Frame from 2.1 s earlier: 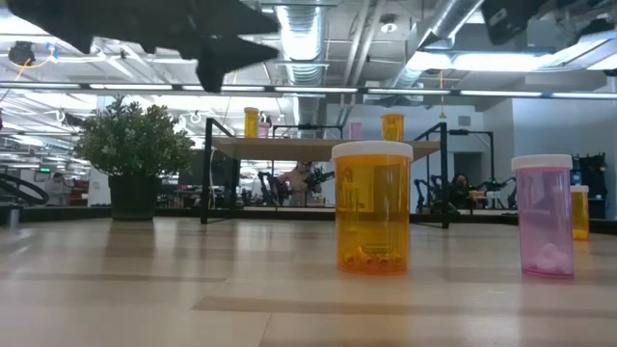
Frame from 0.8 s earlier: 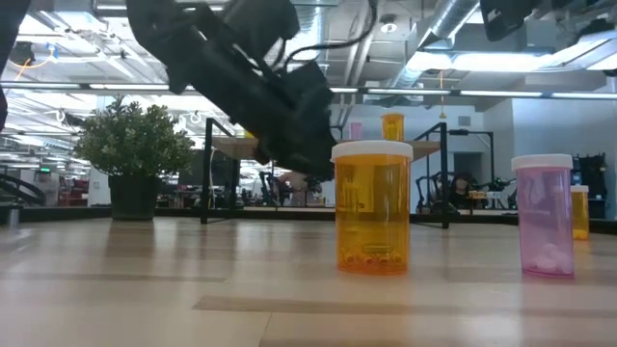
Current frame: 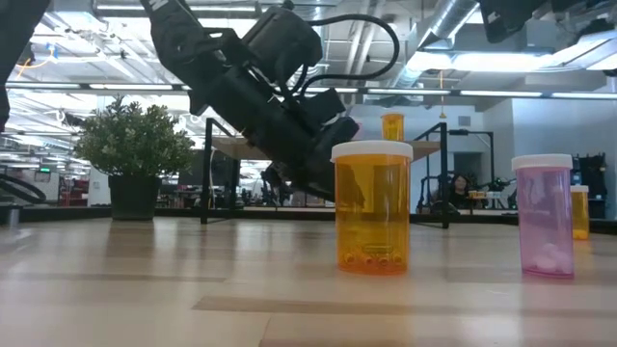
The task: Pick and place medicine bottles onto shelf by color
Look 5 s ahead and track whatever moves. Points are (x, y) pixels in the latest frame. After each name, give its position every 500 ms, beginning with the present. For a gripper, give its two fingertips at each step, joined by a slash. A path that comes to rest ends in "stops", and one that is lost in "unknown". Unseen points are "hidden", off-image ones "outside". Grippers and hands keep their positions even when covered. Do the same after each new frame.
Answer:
robot's left gripper: (352, 203)/(359, 203) (366, 137)/(374, 135) (358, 102)/(365, 100) (351, 108)/(357, 106) (352, 97)/(358, 94) (354, 111)/(360, 109) (357, 125)/(363, 123) (352, 132)/(362, 129) (338, 121)/(349, 118) (334, 60)/(344, 52) outside

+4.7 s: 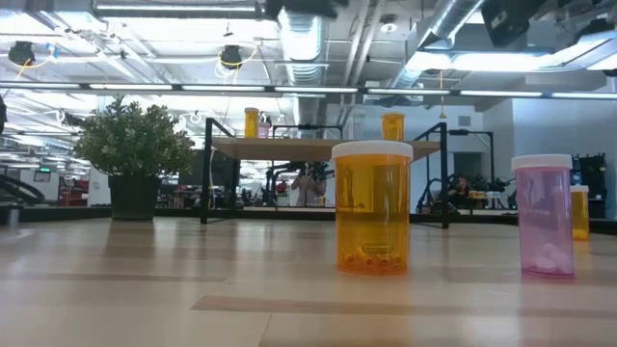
robot's left gripper: (336, 18)/(346, 8) outside (342, 4)/outside (375, 30)/outside (394, 49)/(392, 10) (365, 138)/(360, 113) (371, 155)/(376, 141) (374, 142)/(381, 116) (369, 146)/(376, 117) (369, 177)/(378, 161) (388, 214)/(402, 210)

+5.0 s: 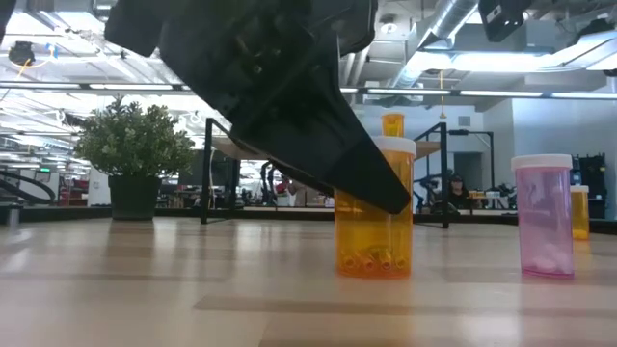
wide amber pill bottle: (373, 207) (400, 158) (367, 69) (331, 62) (302, 89) (305, 111) (308, 129) stops
robot's left gripper: (388, 214)/(402, 210) (414, 177)/(420, 159) (377, 80)/(379, 68) (331, 62)/(339, 58) (301, 92)/(310, 89) (308, 126)/(317, 124) (307, 137)/(317, 135) (304, 128)/(319, 125) (315, 79)/(329, 75) (355, 35)/(367, 20) (395, 28)/outside

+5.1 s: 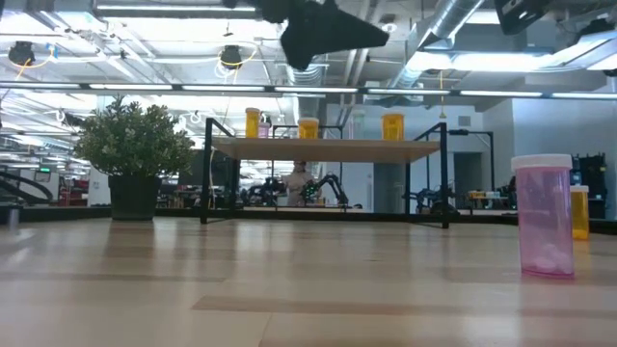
pink pill bottle: (545, 216) (545, 216) (545, 216) (545, 216) (522, 191) (464, 128) (349, 56) (317, 113) (306, 123) stops
robot's left gripper: (388, 38)/outside (436, 114)/(463, 76) (538, 198)/(613, 184) (540, 201)/(587, 194) (548, 187)/(576, 181) (472, 116)/(484, 110) (352, 51)/(358, 47) (318, 107)/(324, 104) (306, 121)/(312, 119) stops

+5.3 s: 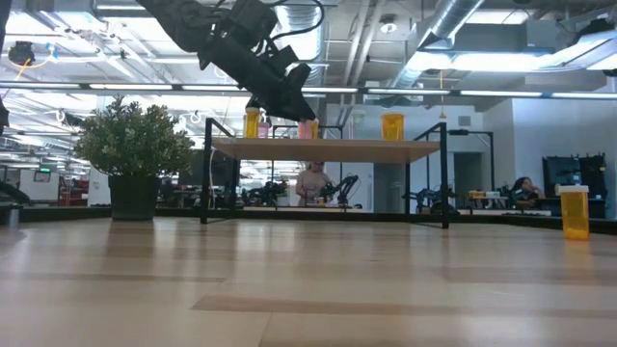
robot's left gripper: (307, 122)/(312, 120) (306, 122)/(315, 119) (312, 114)/(322, 110) (329, 81)/(339, 75) outside outside outside stops
robot's right gripper: outside outside outside outside outside outside (507, 91)/(500, 110) (561, 166)/(565, 172) (571, 187)/(575, 192) (569, 186)/(571, 192) (565, 169)/(567, 176)

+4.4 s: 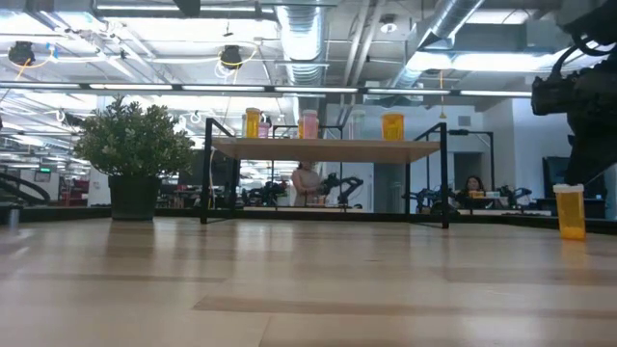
slim amber pill bottle: (571, 212) (571, 212) (571, 212) (571, 212) (562, 200) (467, 100) (398, 56) (410, 99) (414, 117) (413, 124) (411, 125)
robot's right gripper: (569, 186)/(571, 192) (566, 169)/(568, 175) (569, 190)/(567, 191) (573, 207)/(570, 205) (564, 195)/(562, 195) (474, 91)/(474, 99) (401, 47)/(404, 54) (414, 94)/(416, 99) (413, 113)/(416, 117) (412, 122)/(414, 126) (414, 113)/(418, 119)

